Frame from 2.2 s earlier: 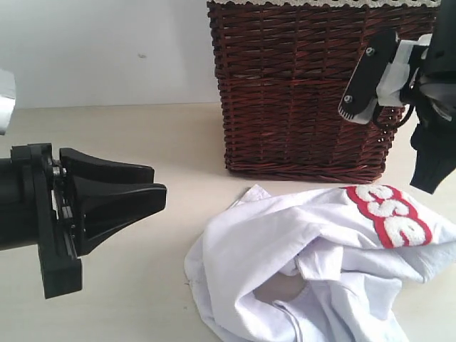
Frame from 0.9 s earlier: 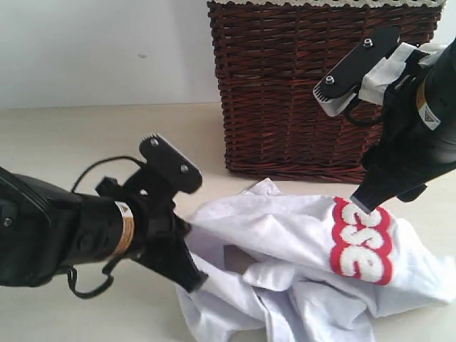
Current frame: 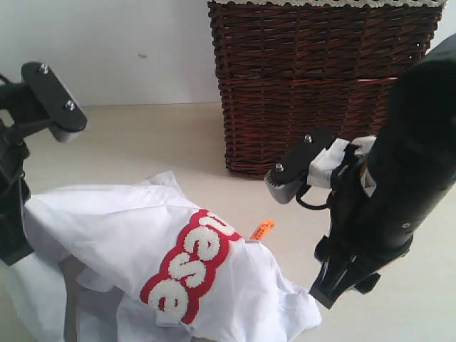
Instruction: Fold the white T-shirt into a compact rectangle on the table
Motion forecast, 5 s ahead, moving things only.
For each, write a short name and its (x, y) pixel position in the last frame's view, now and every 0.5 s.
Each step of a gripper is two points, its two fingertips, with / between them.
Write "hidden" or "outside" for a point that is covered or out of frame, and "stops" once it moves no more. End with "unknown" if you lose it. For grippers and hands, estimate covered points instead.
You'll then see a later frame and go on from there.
white T-shirt with red lettering: (153, 267) (189, 233) (224, 199) (249, 209) (259, 255) (263, 260) (256, 271) stops
robot's left gripper: (3, 201)/(15, 222) outside/(18, 219) outside outside outside outside outside outside outside outside outside
robot's right gripper: (330, 287)/(356, 251) (278, 286)/(305, 264) (279, 215)/(281, 214) outside (392, 55)/(394, 54) (445, 195)/(447, 193) (432, 235)/outside (437, 223)/outside (431, 220)/outside (425, 220)/outside (416, 216)/(455, 185)

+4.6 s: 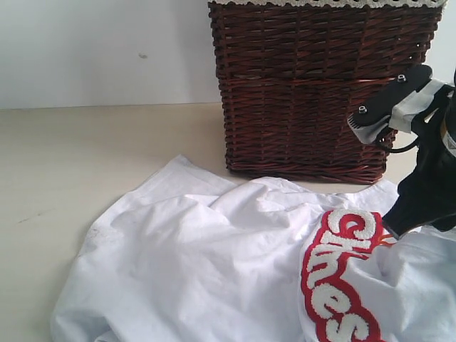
white T-shirt with red lettering: (256, 271) (256, 271) (256, 271) (256, 271) (256, 271) (254, 268) (247, 261) (241, 258) (239, 260) (239, 261) (253, 270)
robot's right gripper: (422, 218)/outside (413, 214)/(451, 183) (375, 192)/(412, 165) (380, 200)/(421, 182) (430, 199)/(433, 197) (389, 242)/(433, 240) (290, 123)/(291, 124) (355, 192)/(397, 195) (386, 251)/(426, 248) (408, 247)/(408, 247) outside

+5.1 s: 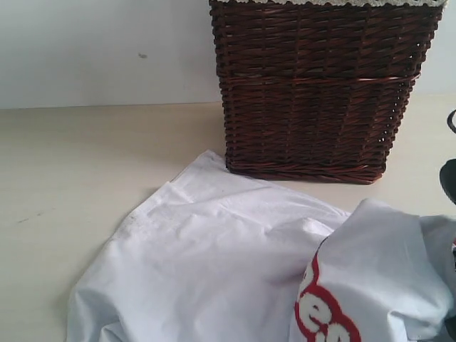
white T-shirt with red lettering: (260, 274) (260, 274) (260, 274) (260, 274) (260, 274) (269, 281) (274, 286) stops
robot's left gripper: outside outside outside outside (107, 324)/(107, 325) outside outside outside (166, 199)/(167, 199) (43, 122)/(43, 122) (139, 189)/(139, 189)
robot's right gripper: outside outside (411, 122)/(415, 121) (413, 131)/(417, 131) (412, 130)/(416, 129) (412, 131)/(416, 130) (412, 131)/(416, 130) (411, 131)/(416, 130) stops

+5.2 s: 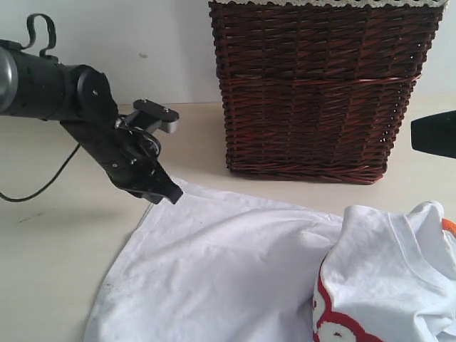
white T-shirt with red lettering: (274, 286) (267, 284) (216, 269) (192, 267) (193, 267) (194, 267) (196, 269) stops
robot's left gripper: (163, 197)/(163, 197) (167, 195)/(167, 195) (76, 193)/(76, 194) (109, 110)/(109, 110) (104, 114)/(104, 114) (115, 106)/(115, 106) (120, 106)/(121, 106) (124, 107)/(125, 107) (125, 107)/(125, 107) (125, 107)/(125, 107) (125, 116)/(125, 116)
robot's right gripper: (410, 135)/(414, 134) (408, 134)/(413, 133) (409, 136)/(414, 135) (334, 250)/(347, 240) (362, 315)/(386, 305) (417, 340)/(421, 338) outside outside outside (367, 267)/(404, 244) (359, 321)/(382, 309)

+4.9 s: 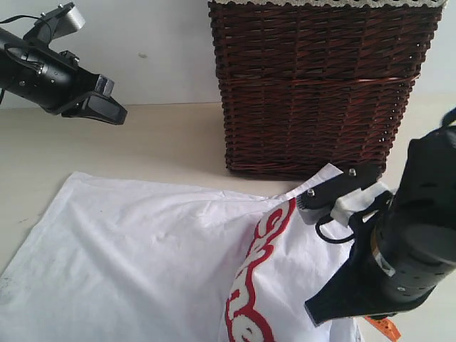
white T-shirt with red lettering: (196, 272) (196, 272) (220, 275) (232, 276) stops
robot's left gripper: (125, 116)/(125, 116) (124, 115)/(125, 115) (124, 115)/(124, 115) (127, 134)/(127, 134) (126, 135)/(127, 135) (126, 135)/(126, 135) (125, 131)/(125, 131) (124, 130)/(125, 131) (143, 152)/(143, 152) (147, 233)/(147, 233) (144, 236)/(144, 236)
robot's right gripper: (360, 303)/(377, 294) (336, 340)/(354, 330) outside outside (410, 224)/(422, 219) (363, 215)/(363, 215) (341, 191)/(342, 191) (302, 183)/(302, 183) (319, 139)/(319, 139) (366, 306)/(366, 306) outside

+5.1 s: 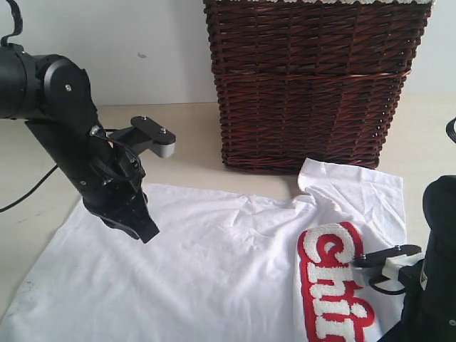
white T-shirt with red lettering: (232, 274) (232, 274) (243, 277) (247, 280) (243, 288) (239, 296) (260, 288) (276, 279) (270, 276) (265, 271) (265, 265)
robot's left gripper: (144, 232)/(144, 232) (149, 213)/(149, 213) (156, 205)/(157, 205) (151, 187)/(151, 187) (148, 182)/(148, 182) (148, 180)/(149, 180) (125, 144)/(126, 144) (126, 177)/(126, 177) (163, 224)/(163, 224) (128, 202)/(128, 202) (127, 199)/(127, 199)
robot's right gripper: outside outside outside outside outside (454, 270)/(454, 270) (451, 247)/(451, 247) (426, 197)/(426, 197) (428, 175)/(428, 175) (416, 219)/(416, 219) (411, 182)/(411, 182)

